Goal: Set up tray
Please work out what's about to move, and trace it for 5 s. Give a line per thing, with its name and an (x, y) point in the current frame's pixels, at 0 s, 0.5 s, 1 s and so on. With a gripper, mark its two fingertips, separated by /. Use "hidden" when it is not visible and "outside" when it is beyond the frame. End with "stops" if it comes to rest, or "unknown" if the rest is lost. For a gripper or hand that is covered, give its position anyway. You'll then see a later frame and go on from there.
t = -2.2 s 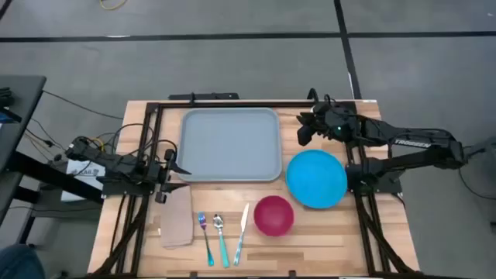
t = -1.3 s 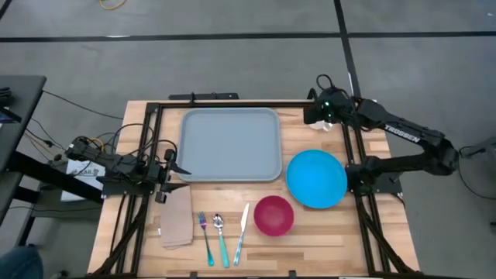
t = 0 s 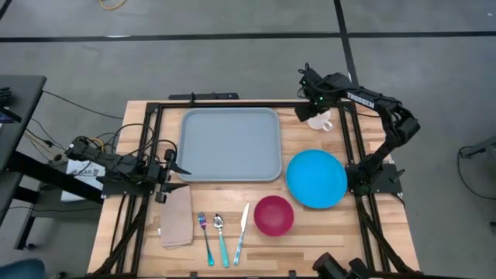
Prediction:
white mug: (319, 118) (319, 118) (319, 118) (319, 118) (318, 119) (306, 119) (286, 118) (267, 118) stops
robot's right gripper: (310, 115)/(314, 113) (310, 115)/(314, 114) (312, 118)/(315, 116) (310, 120)/(313, 119) (310, 120)/(310, 119) (303, 114)/(303, 114) (276, 112)/(276, 112) (263, 118)/(263, 118) stops

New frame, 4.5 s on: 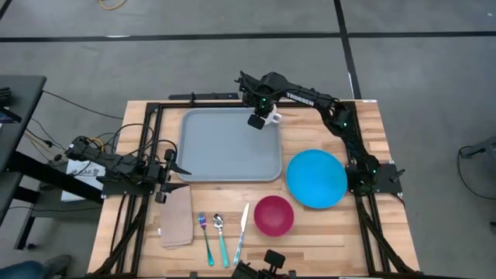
robot's right gripper: (262, 116)/(262, 116) (261, 117)/(261, 116) (256, 115)/(257, 113) (274, 115)/(275, 113) (274, 155)/(275, 153) (295, 186)/(297, 182) (294, 189)/(297, 186) (318, 196)/(320, 194) (328, 206)/(329, 202) (326, 209)/(326, 205) (322, 209)/(322, 205)

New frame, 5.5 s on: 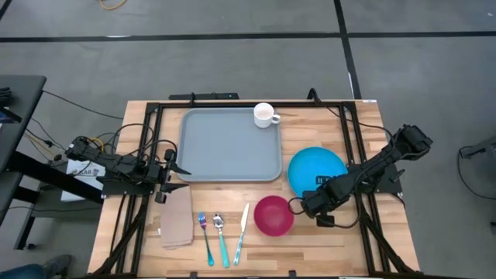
blue plate: (318, 175) (309, 170) (299, 165) (278, 160) (254, 155) (248, 149) stops
robot's right gripper: (319, 206)/(319, 206) (316, 206)/(316, 205) (302, 194)/(302, 194) (275, 181)/(275, 181) (253, 178)/(253, 178) (246, 172)/(246, 172) (250, 175)/(250, 174) (250, 177)/(250, 175) (251, 175)/(251, 173) (275, 190)/(274, 187) (273, 203)/(272, 200)

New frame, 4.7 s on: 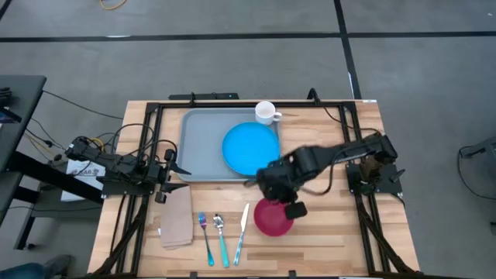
magenta bowl: (274, 215) (274, 215) (274, 215) (274, 215) (274, 217) (272, 213) (253, 174) (251, 158) (254, 151) (257, 143) (256, 144)
robot's right gripper: (279, 198)/(278, 196) (269, 200)/(268, 196) (269, 202)/(267, 197) (269, 199)/(268, 194) (271, 200)/(271, 198) (270, 196)/(270, 196) (252, 160)/(252, 160) (258, 131)/(258, 131) (259, 138)/(259, 138) (265, 132)/(266, 131) (265, 133)/(266, 131)

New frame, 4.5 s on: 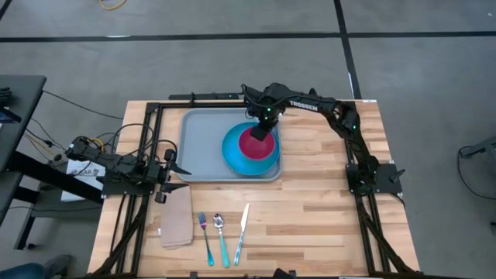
robot's right gripper: (265, 132)/(266, 131) (265, 133)/(266, 131) (258, 124)/(259, 122) (264, 139)/(264, 136) (296, 159)/(294, 156) (316, 157)/(314, 154) (330, 155)/(327, 153) (326, 161)/(323, 158) (311, 159)/(310, 156) stops

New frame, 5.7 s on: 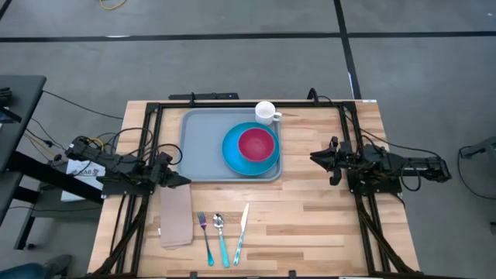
folded pale pink napkin: (177, 216) (177, 216) (177, 216) (177, 216) (177, 216) (178, 217) (186, 218) (191, 217) stops
robot's left gripper: (191, 181)/(188, 180) (184, 180)/(186, 180) (172, 194)/(177, 198) (167, 188)/(173, 193) (177, 196)/(182, 201) (176, 198)/(181, 204) (192, 197)/(197, 203) (192, 194)/(196, 200) (181, 182)/(186, 189) (179, 187)/(185, 192) (181, 191)/(186, 195)

